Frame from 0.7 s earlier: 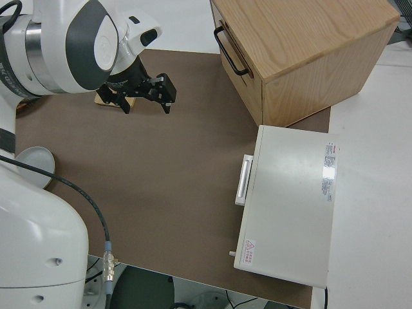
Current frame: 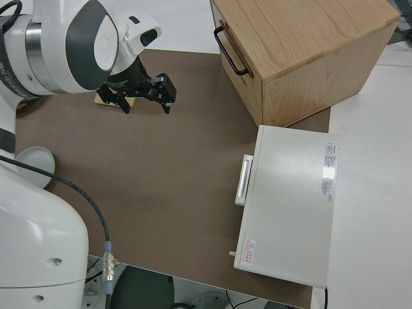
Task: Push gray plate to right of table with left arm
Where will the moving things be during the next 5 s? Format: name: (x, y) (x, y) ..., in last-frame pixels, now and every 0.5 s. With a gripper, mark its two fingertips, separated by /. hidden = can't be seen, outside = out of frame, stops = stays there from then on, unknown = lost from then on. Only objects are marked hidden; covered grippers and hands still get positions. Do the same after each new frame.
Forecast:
gray plate: (33, 169) (33, 169) (33, 169) (33, 169) (33, 169) (33, 169) (33, 169) (33, 170) (37, 170) (51, 170) (70, 171)
left gripper: outside outside outside outside outside outside outside outside (19, 169)/(15, 173) (34, 169)/(30, 173) (52, 171)/(48, 174)

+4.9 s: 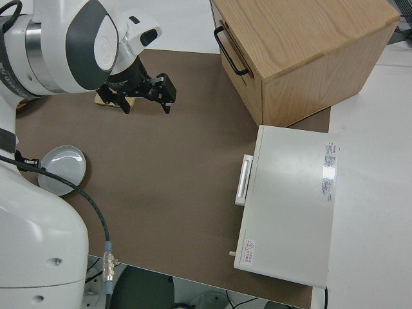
gray plate: (62, 171) (92, 173) (123, 176) (146, 178) (154, 177) (162, 177) stops
left gripper: (44, 169)/(40, 173) (74, 174)/(70, 177) (103, 179)/(100, 181) (126, 181)/(120, 184) (134, 179)/(123, 183) (143, 177)/(125, 183) (122, 167)/(100, 171) (99, 156)/(73, 159) (52, 141)/(31, 144) (20, 131)/(1, 133) outside

